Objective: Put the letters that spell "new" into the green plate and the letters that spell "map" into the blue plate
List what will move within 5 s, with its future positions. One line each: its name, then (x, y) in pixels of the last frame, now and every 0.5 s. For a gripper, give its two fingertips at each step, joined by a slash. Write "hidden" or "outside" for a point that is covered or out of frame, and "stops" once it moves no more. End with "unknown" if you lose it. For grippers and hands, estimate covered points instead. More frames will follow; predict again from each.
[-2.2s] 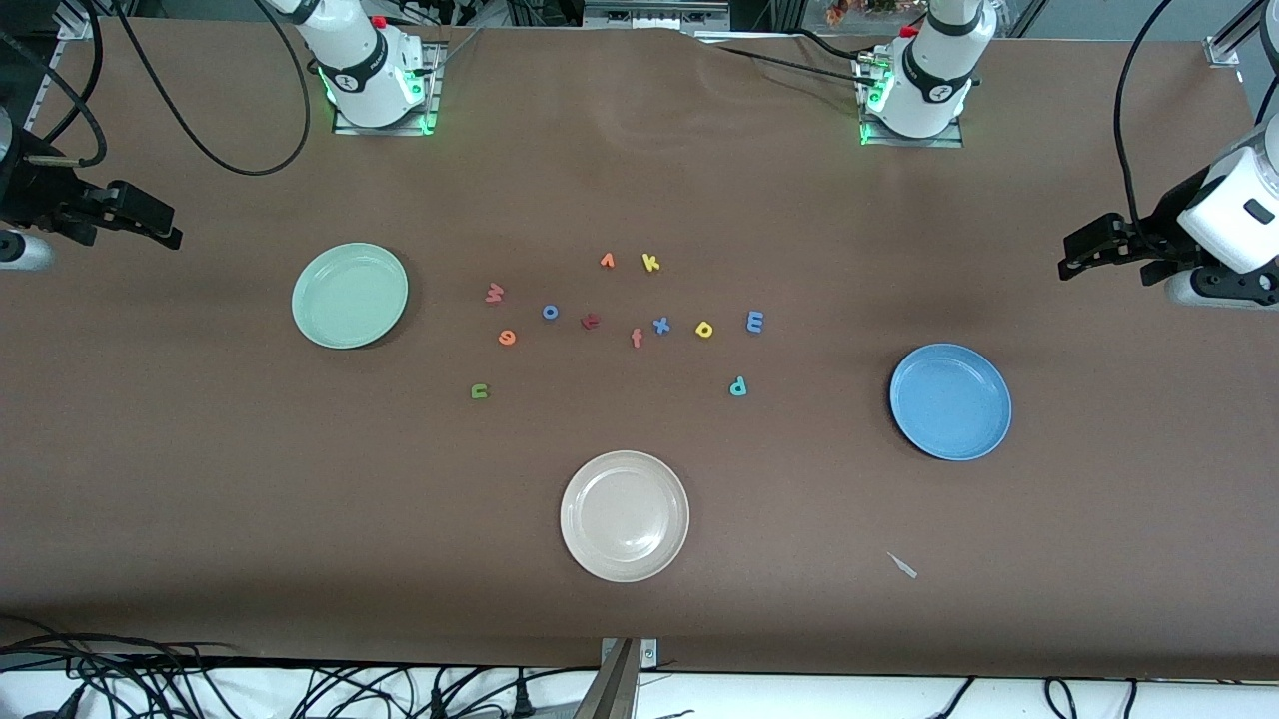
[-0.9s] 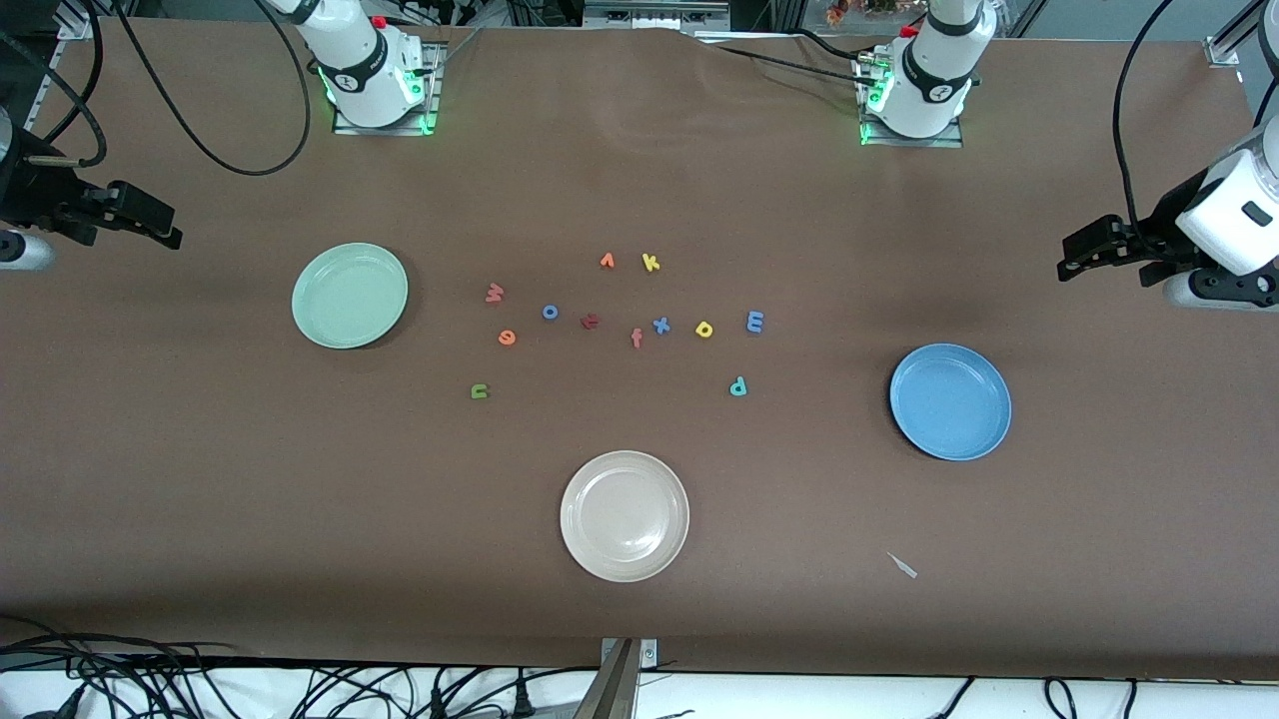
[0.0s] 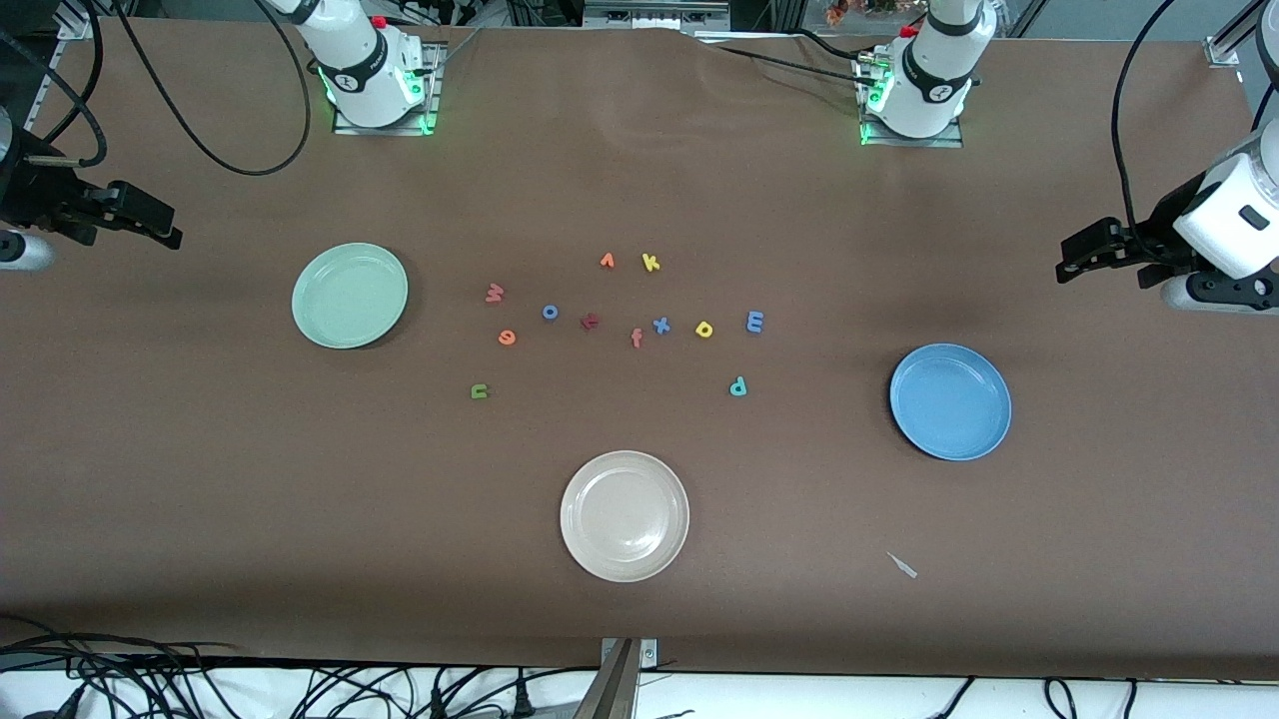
robot's left gripper: (1060, 275)/(1136, 280) (1060, 275)/(1136, 280) (1060, 275)/(1136, 280) (1058, 278)/(1133, 283) (1025, 287)/(1098, 295) (919, 317)/(985, 333) (795, 319)/(854, 335) (752, 313)/(804, 326) (732, 320)/(779, 332) (740, 325)/(766, 332) (749, 327)/(764, 330)
robot's right gripper: (98, 239)/(176, 242) (98, 239)/(176, 242) (98, 239)/(176, 242) (95, 235)/(170, 245) (178, 268)/(242, 293) (360, 314)/(401, 357) (438, 345)/(461, 393) (456, 367)/(472, 413) (469, 370)/(480, 403) (474, 376)/(484, 404) (478, 388)/(482, 401)

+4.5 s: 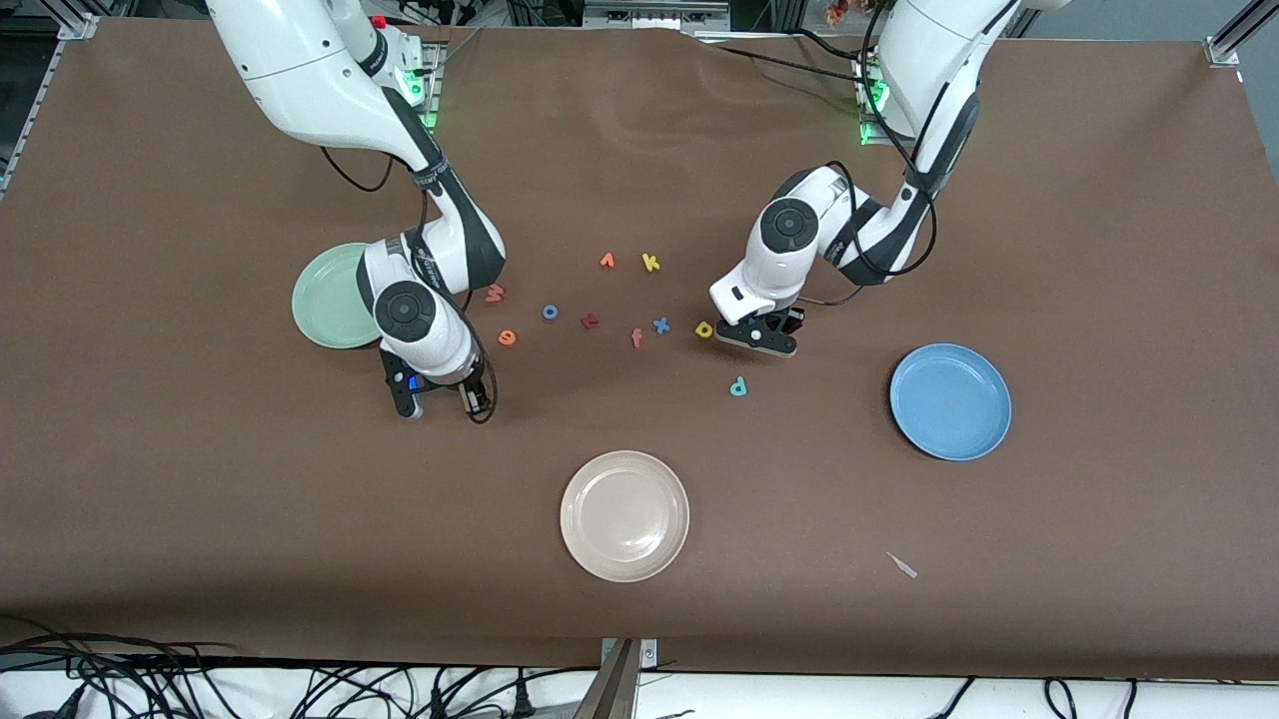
robot's left gripper: (739, 325)/(767, 332) (749, 327)/(763, 331) (786, 335)/(801, 339) (894, 372)/(908, 380) (930, 386)/(953, 404) (855, 382)/(907, 400) (745, 375)/(798, 375) (716, 375)/(763, 368) (713, 383)/(752, 376) (723, 386)/(746, 382) (731, 387)/(746, 385)
robot's right gripper: (474, 375)/(484, 404) (478, 388)/(483, 401) (435, 365)/(443, 378) (357, 309)/(366, 320) (339, 293)/(360, 314) (367, 298)/(397, 337) (479, 320)/(497, 365) (492, 314)/(507, 358) (497, 312)/(513, 354) (506, 327)/(514, 347) (473, 340)/(479, 353)

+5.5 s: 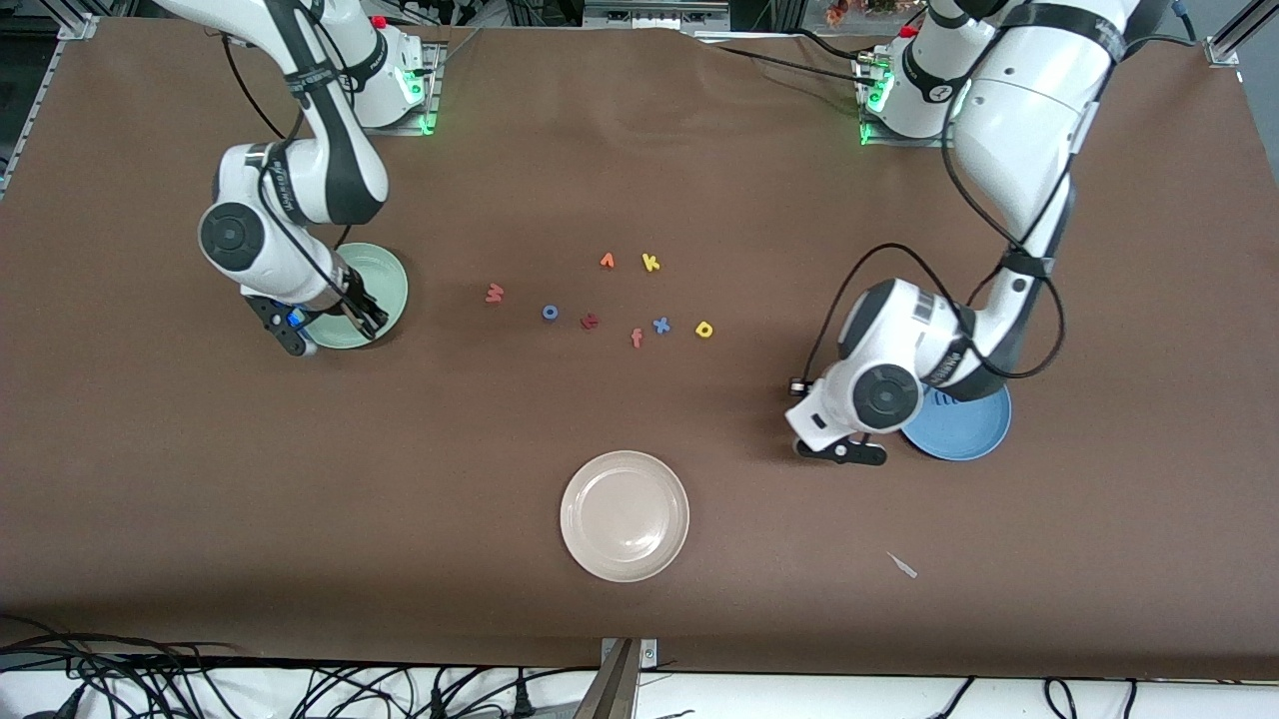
salmon red letter w: (494, 294) (494, 294) (494, 294) (494, 294) (494, 294) (494, 294) (494, 294) (478, 298) (360, 302) (334, 302) (334, 305)
robot's left gripper: (816, 389)/(833, 391) (919, 400)/(934, 408) (906, 393)/(944, 414) (799, 380)/(852, 392) (730, 343)/(781, 356) (689, 316)/(738, 330) (685, 319)/(729, 332) (693, 324)/(721, 331) (699, 327)/(713, 331) (735, 349)/(750, 352) (840, 358)/(856, 364)
robot's right gripper: (370, 304)/(380, 316) (353, 284)/(369, 300) (371, 268)/(410, 299) (433, 264)/(476, 288) (466, 279)/(500, 296) (473, 286)/(505, 301) (487, 289)/(505, 297) (480, 296)/(492, 301) (360, 296)/(375, 300) (330, 295)/(344, 298) (315, 294)/(329, 296)

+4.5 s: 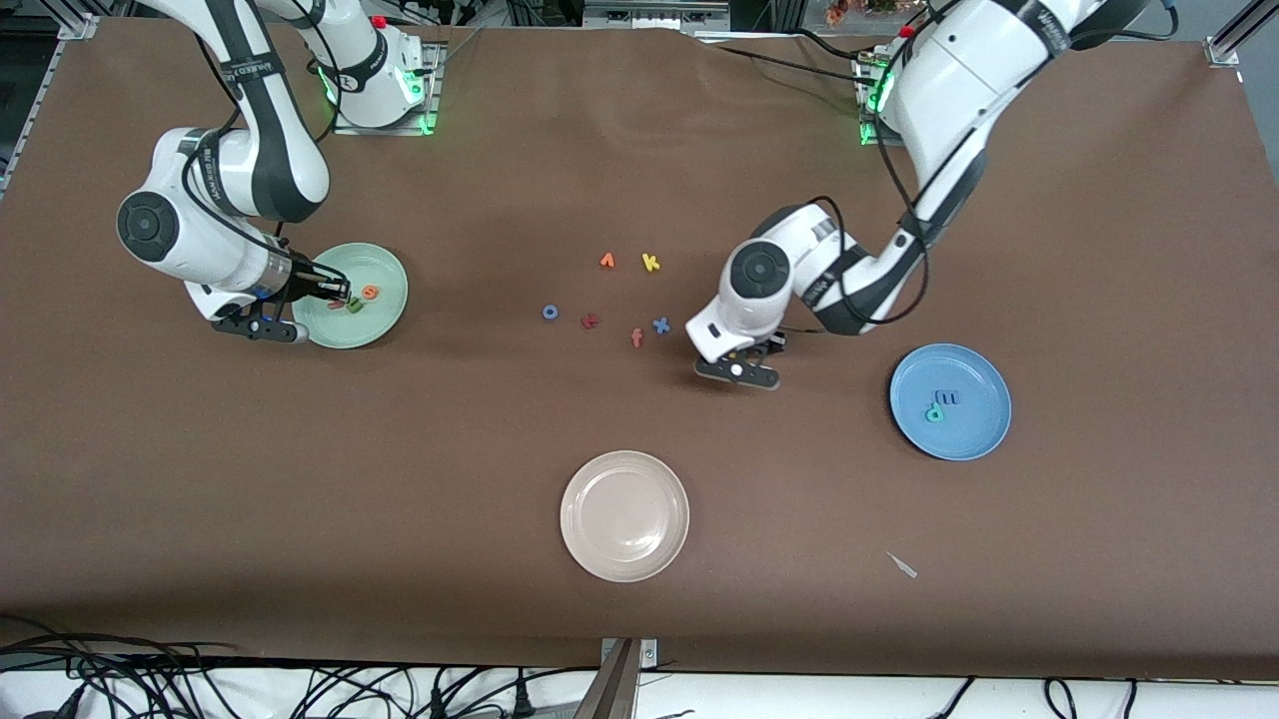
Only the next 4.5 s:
robot's left gripper: (730, 347)/(745, 350) (832, 358)/(849, 363) (921, 374)/(936, 382) (926, 380)/(961, 400) (982, 368)/(1041, 395) (1023, 346)/(1091, 369) (1072, 295)/(1148, 308) (1084, 242)/(1170, 254) (1060, 226)/(1143, 233) (1066, 229)/(1146, 234)
robot's right gripper: (331, 295)/(345, 297) (315, 294)/(330, 296) (317, 292)/(347, 298) (297, 307)/(347, 315) (244, 324)/(302, 328) (117, 264)/(192, 265) (110, 255)/(188, 257) (120, 248)/(198, 248) (102, 239)/(179, 238) (82, 215)/(160, 218)

